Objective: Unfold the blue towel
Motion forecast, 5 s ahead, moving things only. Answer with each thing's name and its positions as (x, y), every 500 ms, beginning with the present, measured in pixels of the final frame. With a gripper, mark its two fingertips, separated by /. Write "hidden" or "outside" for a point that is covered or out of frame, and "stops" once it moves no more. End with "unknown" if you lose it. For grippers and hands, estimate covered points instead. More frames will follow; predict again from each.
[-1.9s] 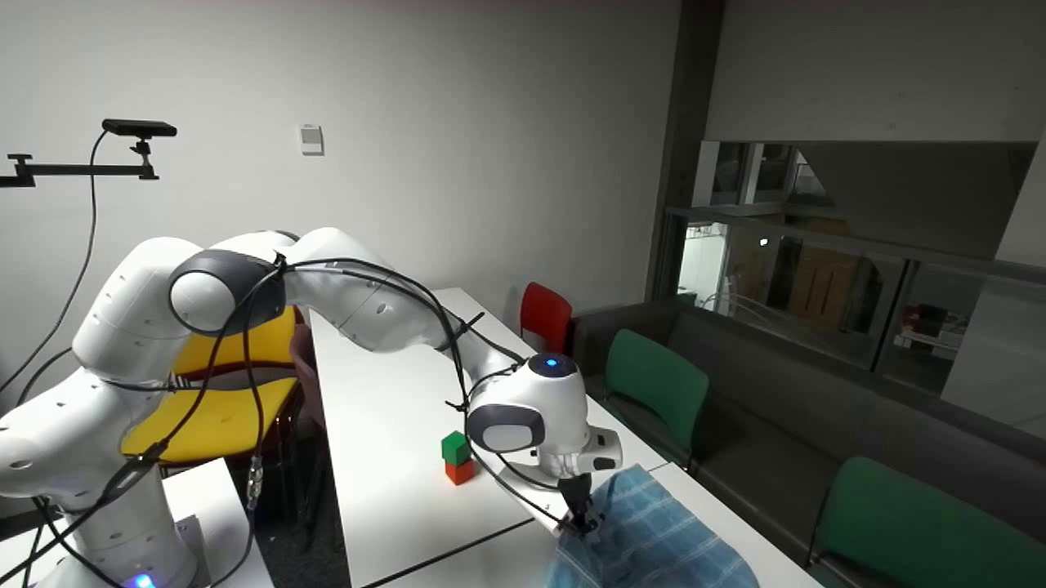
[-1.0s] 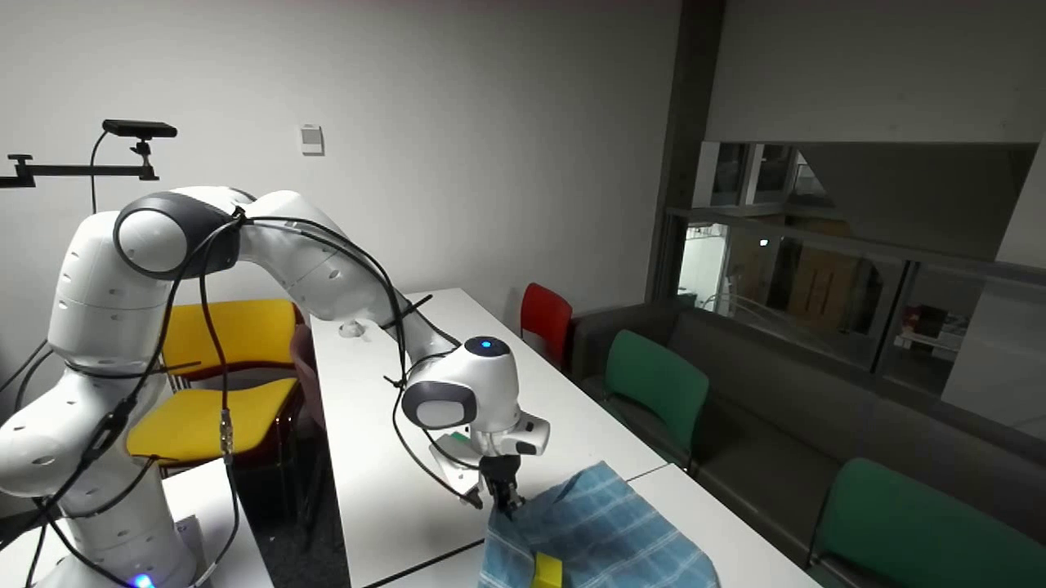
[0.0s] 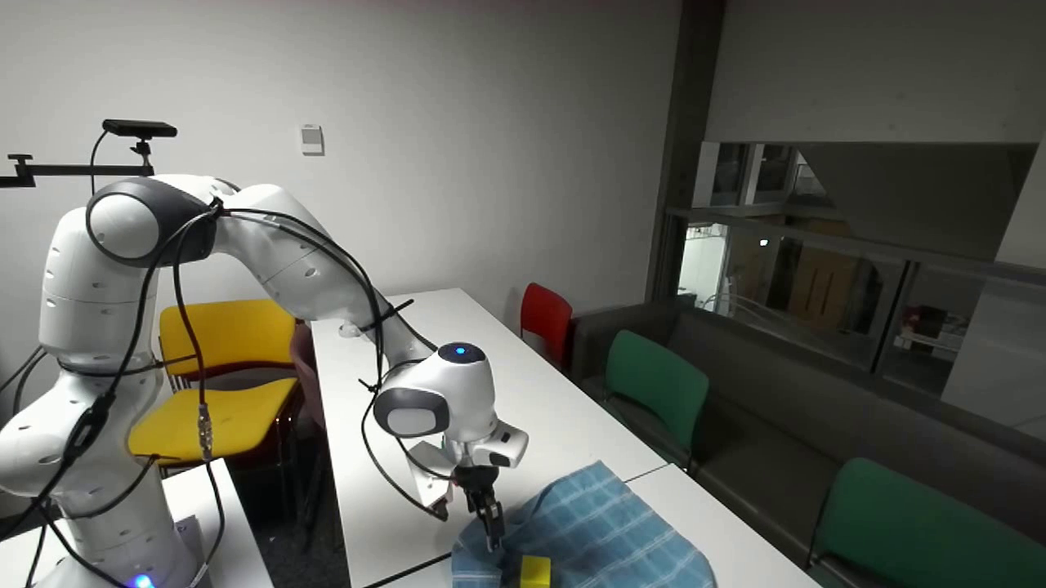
gripper: (495, 548)/(475, 513) (495, 557)/(473, 523) (515, 585)/(486, 555) outside/(504, 574) outside/(506, 577) outside/(487, 581) outside/(486, 575) outside/(480, 558) (504, 581)/(466, 549) stops

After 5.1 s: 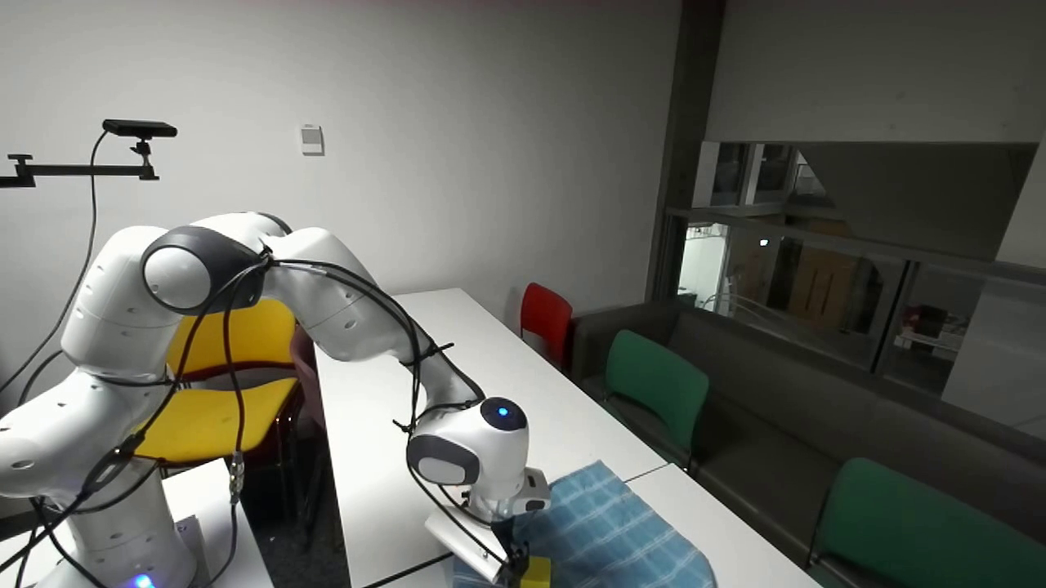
blue checked towel: (588, 537) (588, 537) (588, 537) (588, 537) (588, 538) (582, 539) (576, 539) (568, 540) stops
gripper: (507, 583)/(469, 554) outside/(470, 561) (504, 586)/(479, 569) (496, 586)/(492, 584) (475, 580)/(473, 578) (454, 562)/(452, 560) (435, 560)/(433, 558) (428, 569)/(419, 557) (433, 575)/(410, 543) (445, 568)/(418, 534) (459, 570)/(431, 536)

